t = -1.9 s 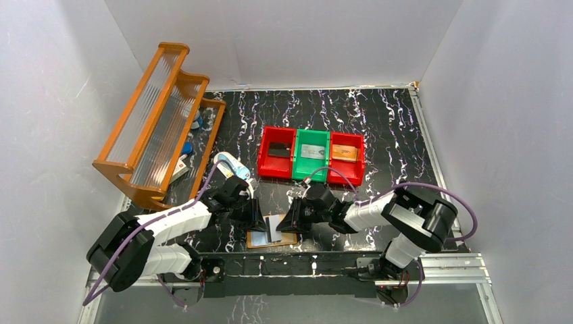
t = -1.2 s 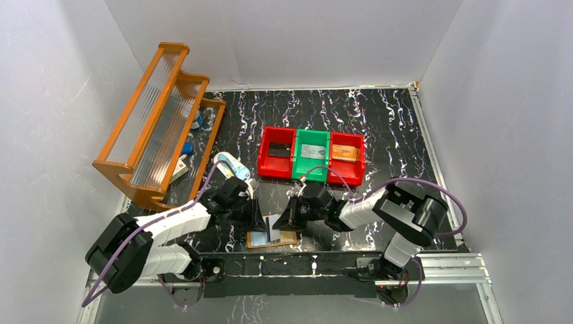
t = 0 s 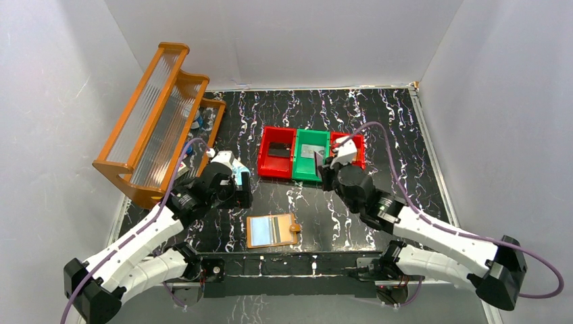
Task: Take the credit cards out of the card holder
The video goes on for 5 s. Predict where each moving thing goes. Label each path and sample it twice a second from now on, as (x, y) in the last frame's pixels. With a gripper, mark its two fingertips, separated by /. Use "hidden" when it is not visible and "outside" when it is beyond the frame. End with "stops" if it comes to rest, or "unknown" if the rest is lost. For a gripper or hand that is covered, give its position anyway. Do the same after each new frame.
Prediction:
black credit card: (317, 164) (305, 158) (292, 152) (283, 148) stops
robot's left gripper: (225, 197)/(252, 197) (220, 197)/(248, 198) (218, 196)/(246, 197) (218, 196)/(246, 197) (218, 197)/(246, 197) (218, 197)/(246, 197) (218, 197)/(246, 197) (225, 197)/(252, 199) (230, 197)/(255, 200) (235, 201)/(257, 203) (258, 207)/(275, 208)
robot's right gripper: (320, 166)/(320, 166) (316, 144)/(316, 144) (314, 145)/(314, 145) (316, 138)/(316, 138) (314, 148)/(314, 148) (314, 149)/(316, 143) (311, 145)/(315, 135) (286, 177)/(294, 174) (266, 215)/(274, 213) (271, 221)/(279, 220) (286, 227)/(295, 227)

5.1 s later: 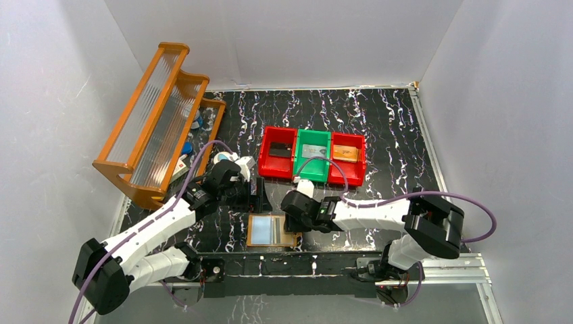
orange leather card holder: (272, 231) (269, 231) (265, 231) (262, 230) (260, 230) (257, 230) (254, 229) (253, 228) (254, 228) (254, 228) (256, 234)
gold credit card: hidden (280, 232) (278, 231) (276, 231) (274, 231) (270, 231) stops
robot's left gripper: (252, 207)/(271, 208) (265, 217)/(278, 217) (266, 229)/(274, 229) (265, 229)/(273, 228) (262, 229)/(272, 228) (260, 229)/(270, 228) (254, 227)/(267, 226) (256, 229)/(261, 228) (256, 229)/(257, 229) stops
robot's right gripper: (285, 226)/(293, 226) (287, 227)/(292, 227) (284, 225)/(287, 226) (281, 225)/(285, 226) (283, 224)/(288, 225) (274, 229)/(278, 230) stops

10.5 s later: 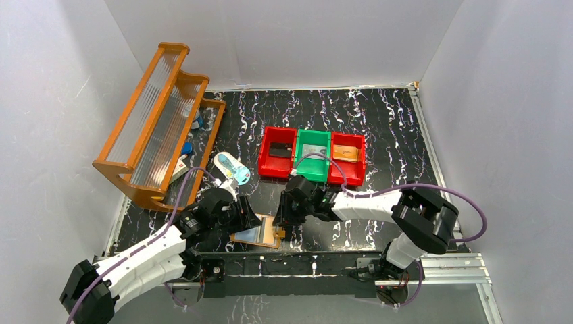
gold credit card: (268, 232) (266, 232) (265, 232) (263, 232) (261, 232) (262, 231) (265, 232) (268, 232) (269, 232) (267, 232) (268, 217)
robot's left gripper: (250, 225)/(261, 222) (249, 227)/(261, 224) (241, 224)/(256, 221) (241, 228)/(255, 225) (250, 231)/(258, 229) (252, 231)/(254, 231) (255, 235)/(256, 234) (261, 234)/(262, 234) (252, 227)/(259, 226) (241, 222)/(264, 220) (247, 222)/(263, 221)
robot's right gripper: (273, 223)/(279, 224) (270, 226)/(274, 226) (268, 223)/(273, 223) (266, 226)/(270, 226) (263, 225)/(267, 226) (265, 225)/(267, 226) (265, 224)/(268, 225) (265, 221)/(267, 222) (273, 219)/(279, 220) (272, 244)/(280, 244) (273, 223)/(280, 226)

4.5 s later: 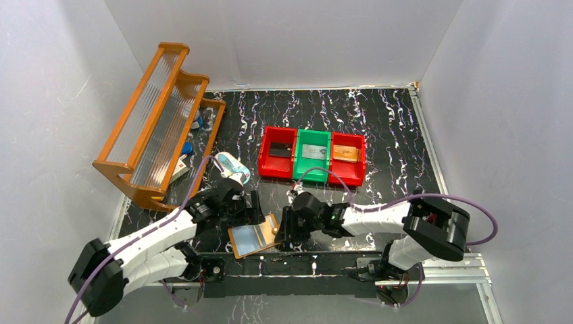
orange leather card holder: (255, 236) (264, 226) (271, 222) (277, 224) stops
gold credit card: (267, 232) (269, 216) (269, 211) (268, 216) (269, 219) (270, 222) (271, 224) (273, 223) (274, 223) (276, 222) (280, 221)
robot's left gripper: (242, 220)/(264, 218) (245, 222)/(263, 220) (268, 236)/(280, 235) (253, 208)/(274, 208) (252, 217)/(267, 217) (259, 226)/(266, 226) (263, 235)/(271, 234) (262, 230)/(273, 229) (262, 230)/(272, 229) (263, 231)/(269, 230) (260, 230)/(267, 230)
robot's right gripper: (275, 240)/(283, 240) (270, 231)/(277, 233) (277, 208)/(284, 210) (282, 207)/(289, 209) (276, 220)/(280, 222) (276, 220)/(279, 222) (278, 222)/(279, 223) (281, 224)/(281, 224) (286, 223)/(286, 223) (280, 222)/(283, 224) (287, 221)/(287, 221)

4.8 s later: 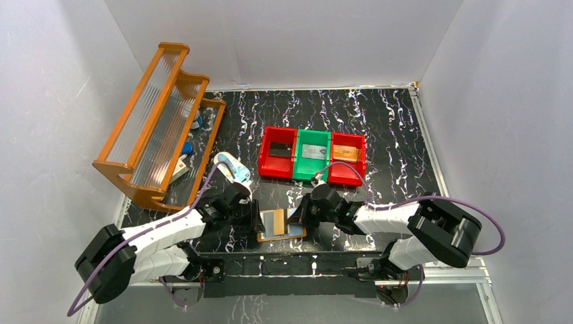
gold credit card: (279, 221) (280, 221) (281, 222) (282, 222) (284, 222) (288, 216) (313, 185) hidden hidden hidden hidden
robot's left gripper: (257, 229)/(264, 229) (270, 217)/(278, 217) (272, 224)/(277, 224) (275, 225)/(278, 225) (274, 226)/(277, 226) (267, 227)/(272, 227) (241, 209)/(266, 210) (218, 195)/(245, 192) stops
robot's right gripper: (288, 221)/(288, 221) (289, 222)/(289, 222) (287, 223)/(288, 223) (283, 222)/(285, 223) (285, 223)/(286, 224) (289, 222)/(289, 222) (308, 191)/(308, 191) (342, 160)/(342, 160) (352, 153)/(352, 153) (346, 148)/(346, 148) (346, 146)/(346, 145)

